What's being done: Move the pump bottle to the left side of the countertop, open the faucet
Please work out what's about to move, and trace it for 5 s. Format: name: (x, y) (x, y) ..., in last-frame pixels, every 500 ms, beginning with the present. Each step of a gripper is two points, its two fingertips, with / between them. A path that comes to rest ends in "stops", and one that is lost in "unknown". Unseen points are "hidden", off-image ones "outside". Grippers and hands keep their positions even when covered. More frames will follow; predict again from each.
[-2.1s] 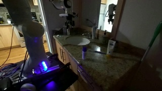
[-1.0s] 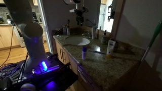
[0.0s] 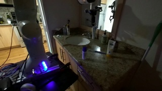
green pump bottle: (104, 38) (104, 38) (104, 38) (104, 38) (104, 38) (104, 38) (104, 38) (103, 36) (98, 30) (92, 24) (86, 22)
gripper: (93, 26)/(92, 25) (98, 27)/(100, 26) (99, 29)/(102, 28) (102, 31)/(107, 29) (102, 34)/(107, 32) (103, 34)/(106, 33) (104, 34)/(105, 34) (104, 32)/(105, 32) (99, 21)/(100, 21) (95, 20)/(96, 19) (88, 18)/(88, 17)

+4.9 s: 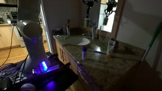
green pump bottle: (87, 21) (85, 22) (80, 20) (81, 23) (81, 26) (82, 28) (83, 30) (84, 31) stops
gripper: (88, 17)/(88, 17) (85, 18)/(85, 17) (80, 16)/(80, 15) (81, 21)/(81, 20) (81, 22)/(81, 21) (82, 25)/(82, 24) (83, 27)/(84, 26) (84, 27)/(84, 27) (83, 26)/(84, 25) (82, 22)/(83, 21) (83, 13)/(82, 13)

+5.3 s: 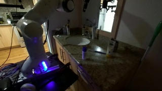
gripper: (84, 12)/(84, 12) (86, 18)/(84, 18) (87, 23)/(85, 22) (86, 28)/(84, 27) (87, 30)/(84, 29) (87, 32)/(85, 31) (87, 33)/(86, 32) (86, 32)/(86, 32) (87, 31)/(87, 30) (88, 28)/(88, 28) (87, 15)/(85, 14)

